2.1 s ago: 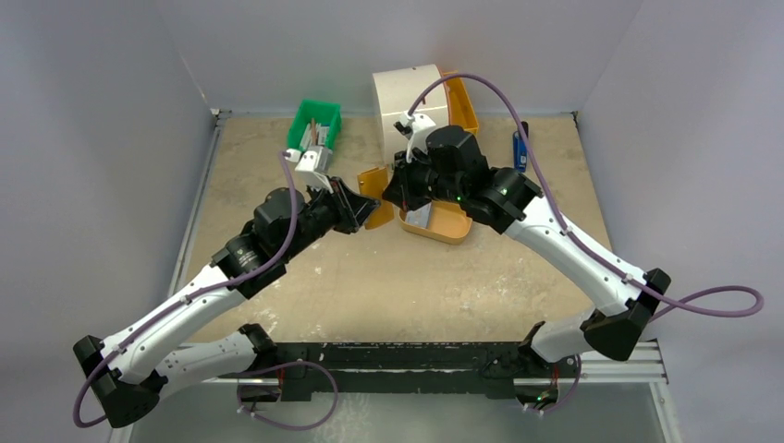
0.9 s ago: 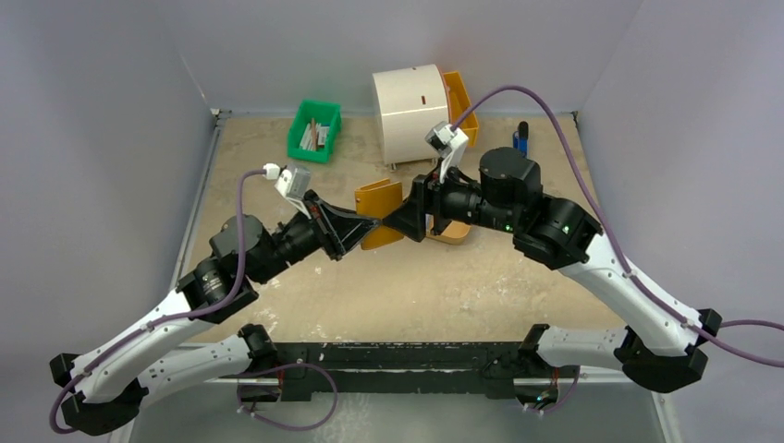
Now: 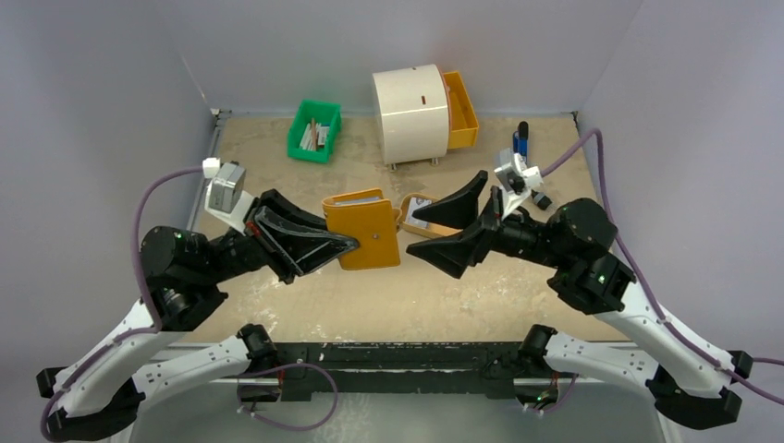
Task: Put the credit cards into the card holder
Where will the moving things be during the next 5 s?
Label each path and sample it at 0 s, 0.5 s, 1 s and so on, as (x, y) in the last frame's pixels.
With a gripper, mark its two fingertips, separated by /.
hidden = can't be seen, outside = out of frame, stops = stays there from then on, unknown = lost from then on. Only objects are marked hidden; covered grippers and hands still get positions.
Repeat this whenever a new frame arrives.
orange card holder: (363, 229) (385, 234) (394, 235) (374, 225) (371, 216) (385, 210) (388, 209) (388, 209) (392, 206) (383, 195) (382, 195)
robot's left gripper: (361, 232)/(360, 237) (387, 238)/(385, 242) (387, 239)/(386, 243) (371, 229)/(369, 233) (371, 216)/(370, 220) (383, 213)/(383, 217) (382, 212)/(383, 216) (383, 212)/(383, 216) (385, 209)/(386, 212) (379, 198)/(381, 200) (377, 198)/(379, 200)
robot's right gripper: (408, 245)/(413, 213) (442, 251)/(439, 211) (418, 211)/(423, 184) (424, 225)/(437, 207) (449, 232)/(453, 192) (407, 209)/(417, 180) (428, 201)/(430, 195) (426, 204)/(426, 204) (439, 215)/(439, 215) (431, 222)/(436, 207) (420, 212)/(431, 192)

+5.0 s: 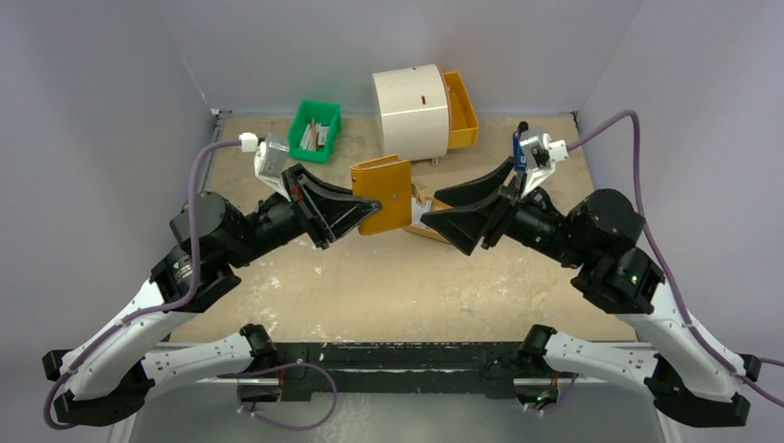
robot's right gripper: (420, 212)/(432, 192) (414, 202)/(423, 191) (418, 201)/(427, 188) (412, 200)/(419, 191) (415, 199)/(423, 188) (416, 195)/(418, 192) (419, 196)/(419, 196) (404, 195)/(404, 195) (405, 192)/(406, 191) (404, 193)/(405, 193) (402, 195)/(411, 186)

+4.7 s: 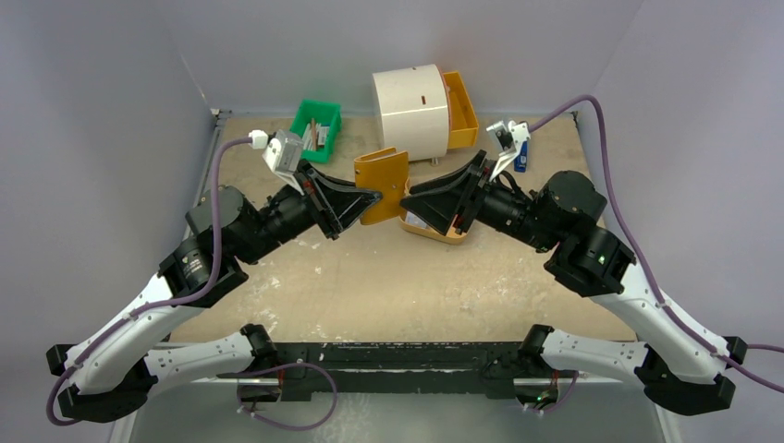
robot's right gripper: (401, 198)/(409, 188) (405, 192)/(409, 188) (407, 190)/(409, 188) (408, 189)/(408, 189) (397, 187)/(397, 187) (395, 186)/(395, 186) (394, 184)/(394, 184) (401, 183)/(401, 183) (395, 181)/(395, 181) stops

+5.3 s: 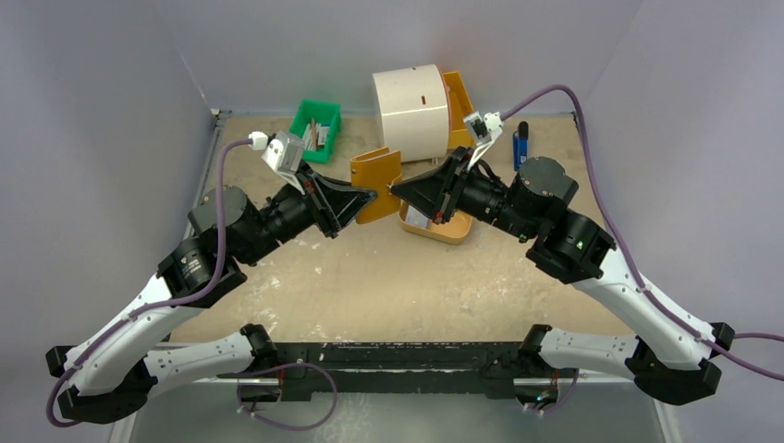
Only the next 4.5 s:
orange card holder: (377, 186) (377, 186) (376, 186) (376, 184) (376, 181) (375, 180) (374, 178) (375, 197) (375, 228) (369, 263)
robot's left gripper: (373, 189)/(376, 191) (374, 190)/(377, 192) (375, 192)/(377, 194) (375, 190)/(378, 193) (377, 189)/(379, 192) (377, 188)/(379, 191) (376, 187)/(378, 190) (373, 199)/(376, 201) (371, 226)/(373, 227) (365, 264)/(368, 263)
robot's right gripper: (393, 185)/(393, 185) (391, 185)/(391, 185) (390, 185)/(390, 185) (389, 182)/(389, 182) (388, 180)/(388, 180) (387, 176)/(387, 176) (383, 174)/(383, 174) (373, 193)/(387, 184) (413, 197)/(440, 186) (412, 221)/(444, 213)

